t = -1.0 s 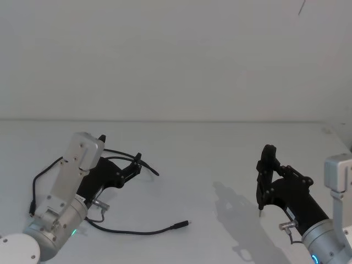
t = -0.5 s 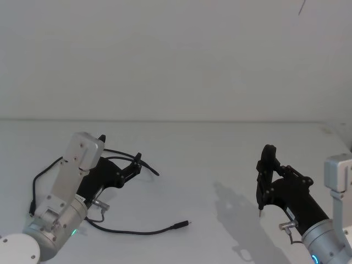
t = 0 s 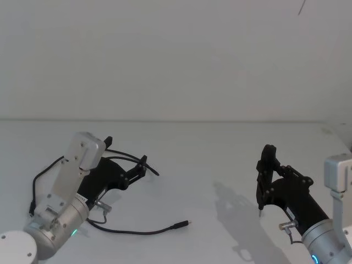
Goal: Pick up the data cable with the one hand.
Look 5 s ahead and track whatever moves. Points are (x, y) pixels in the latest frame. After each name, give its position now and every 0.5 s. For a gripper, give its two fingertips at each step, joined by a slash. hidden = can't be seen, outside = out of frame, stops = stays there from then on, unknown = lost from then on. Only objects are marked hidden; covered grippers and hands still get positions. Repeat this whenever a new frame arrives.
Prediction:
left gripper: (109, 139)/(145, 157) (124, 147)/(156, 169) (132, 163)/(157, 188) (124, 185)/(140, 214) (118, 197)/(130, 225) (127, 199)/(139, 227) (132, 202)/(143, 232) (132, 202)/(142, 234) (133, 208)/(141, 241) (135, 215)/(140, 241) (136, 224)/(138, 236)

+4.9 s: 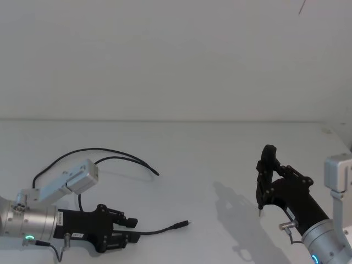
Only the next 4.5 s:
black data cable: (107, 185) (105, 186) (106, 180) (116, 167) (122, 168) (124, 173) stops
black electrical test pen: (266, 176) (266, 176) (266, 176) (266, 176) (266, 176) (261, 162) (253, 142) (246, 133) (237, 128) (231, 127)
left gripper: (136, 223)/(139, 237) (135, 229)/(135, 234) (137, 217)/(138, 221) (147, 190)/(148, 195) (155, 188)/(156, 193) (159, 195)/(161, 200) stops
right gripper: (261, 164)/(273, 161) (261, 164)/(273, 161) (261, 164)/(273, 161) (261, 164)/(273, 161) (261, 164)/(273, 161) (257, 149)/(270, 146) (250, 128)/(264, 126) (244, 117)/(258, 116) (235, 112)/(250, 112) (229, 111)/(243, 110)

